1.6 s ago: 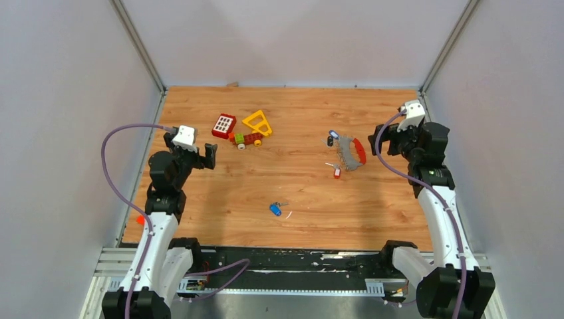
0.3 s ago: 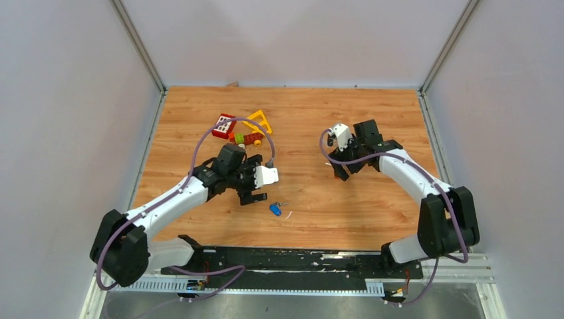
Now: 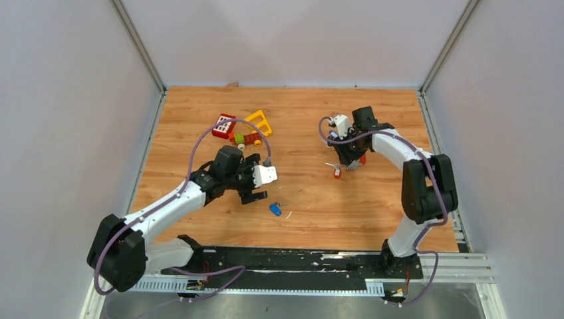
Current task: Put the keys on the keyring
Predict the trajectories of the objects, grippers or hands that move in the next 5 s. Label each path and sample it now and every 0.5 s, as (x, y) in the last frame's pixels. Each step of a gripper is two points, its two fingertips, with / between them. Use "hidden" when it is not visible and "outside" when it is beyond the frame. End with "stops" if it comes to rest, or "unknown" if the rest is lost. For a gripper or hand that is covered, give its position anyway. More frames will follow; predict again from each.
grey keyring with red handle: (351, 152) (351, 153) (352, 154) (351, 154) (350, 160) (355, 177) (354, 175) stops
key with red tag: (336, 171) (335, 171) (335, 171) (336, 169) (339, 166) (337, 183) stops
robot's right gripper: (341, 162)/(348, 156) (342, 163)/(346, 157) (341, 164)/(345, 159) (340, 164)/(342, 161) (339, 153)/(341, 149) (344, 180)/(346, 177) (336, 174)/(341, 165) (334, 169)/(338, 163) (338, 172)/(340, 168) stops

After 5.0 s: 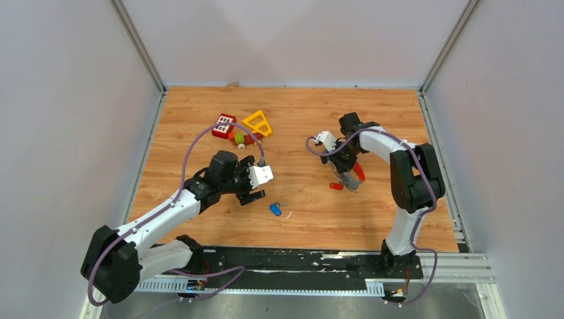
grey keyring with red handle: (352, 174) (346, 175) (337, 174) (314, 168) (304, 181) (307, 186) (309, 186) (305, 185) (301, 189) (301, 194) (301, 195)
key with red tag: (336, 185) (337, 183) (334, 180) (315, 179) (306, 186) (305, 189) (303, 194) (301, 194) (299, 197) stops
robot's left gripper: (253, 172)/(260, 193) (254, 174)/(260, 195) (263, 167)/(269, 187) (284, 144)/(288, 158) (294, 155)/(294, 161) (298, 171)/(298, 174) (300, 174)/(300, 174) (296, 175)/(296, 175) (292, 180)/(292, 180) stops
robot's right gripper: (339, 172)/(340, 171) (339, 168)/(339, 167) (335, 165)/(335, 164) (311, 158)/(311, 157) (300, 170)/(300, 169) (300, 174)/(300, 173) (300, 174)/(300, 173) (302, 180)/(302, 169) (303, 179)/(303, 170) (295, 186)/(294, 180) (294, 185)/(293, 184)

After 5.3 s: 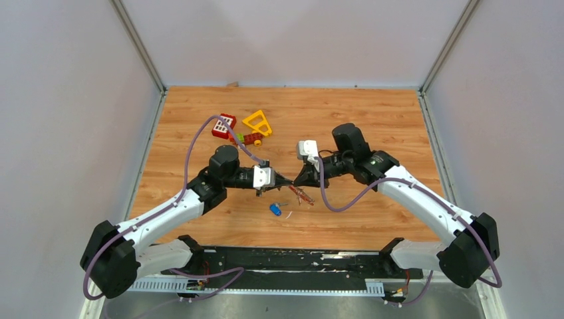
robot's right gripper: (293, 184)/(293, 183) (293, 183)/(293, 182) (294, 185)/(294, 184) (295, 184)/(295, 184) (295, 184)/(295, 184) (296, 183)/(296, 182) (296, 183)/(296, 183) (296, 183)/(296, 182) (295, 183)/(295, 182) (301, 188)/(301, 182) (298, 195)/(298, 190)

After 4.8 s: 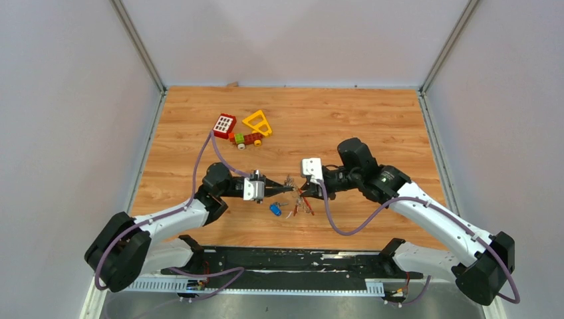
grey keyring with red handle: (301, 199) (305, 196) (308, 193) (310, 190) (308, 192) (307, 194) (286, 220) stops
key with red tag: (295, 208) (299, 203) (304, 198) (308, 194) (307, 197) (307, 199) hidden hidden hidden hidden hidden
robot's left gripper: (293, 189)/(293, 189) (296, 184)/(296, 184) (296, 184)/(296, 184) (296, 171)/(297, 184) (298, 179)/(298, 180) (298, 181)/(298, 181) (297, 183)/(297, 183) (285, 163)/(285, 163) (235, 164)/(244, 185) (217, 170)/(230, 186) (216, 169)/(229, 185)
robot's right gripper: (300, 195)/(300, 191) (298, 191)/(298, 186) (298, 185)/(299, 184) (299, 183)/(299, 182) (301, 182)/(301, 181) (302, 182)/(302, 180) (308, 187)/(309, 178) (303, 196)/(304, 179) (288, 208)/(288, 191) (267, 227)/(262, 214) (265, 241)/(260, 233)

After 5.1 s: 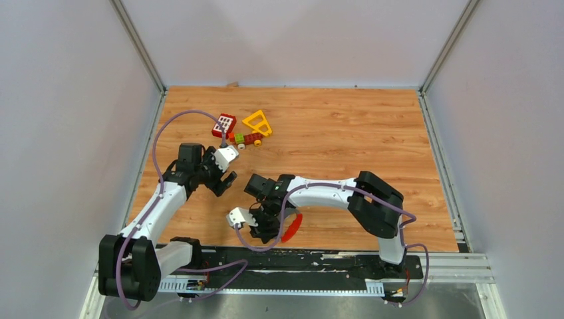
grey keyring with red handle: (285, 222) (286, 222) hidden hidden hidden (319, 194) (320, 193) (324, 191) (329, 185) (333, 181) (334, 181)
robot's left gripper: (216, 169)/(230, 185) (216, 168)/(229, 184) (220, 168)/(232, 185) (223, 169)/(233, 187) (236, 170)/(240, 192) (239, 170)/(242, 192) (237, 164)/(244, 185) stops
robot's right gripper: (264, 241)/(260, 234) (269, 241)/(264, 232) (294, 242)/(289, 233) (309, 222)/(307, 213) (327, 209)/(324, 199) (341, 207)/(338, 195) (315, 205)/(315, 193) (319, 201)/(320, 195) (344, 192)/(345, 187) (340, 187)/(344, 176) (326, 192)/(329, 184)

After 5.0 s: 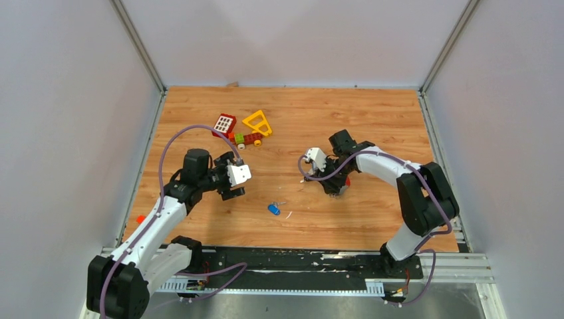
grey keyring with red handle: (334, 181) (334, 181) (334, 184) (318, 191) (303, 198) (304, 203) (304, 207) (303, 214) (304, 212) (303, 188) (302, 167)
key with red tag: hidden hidden hidden hidden (297, 193) (299, 198) (299, 202) (300, 209) (300, 210) hidden hidden
robot's left gripper: (236, 164)/(243, 186) (236, 164)/(243, 186) (242, 167)/(247, 189) (279, 164)/(279, 183) (301, 172)/(300, 180) (302, 180)/(300, 188) (301, 178)/(297, 196) (307, 186)/(295, 203) (305, 206)/(303, 208) (301, 198)/(301, 198) (289, 164)/(289, 164)
robot's right gripper: (326, 192)/(329, 184) (326, 190)/(327, 186) (325, 189)/(325, 189) (315, 186)/(315, 185) (304, 188)/(304, 188) (304, 191)/(304, 190) (305, 195)/(305, 194) (304, 201)/(304, 200) (305, 202)/(305, 202) (311, 194)/(308, 180) (314, 165)/(318, 147)

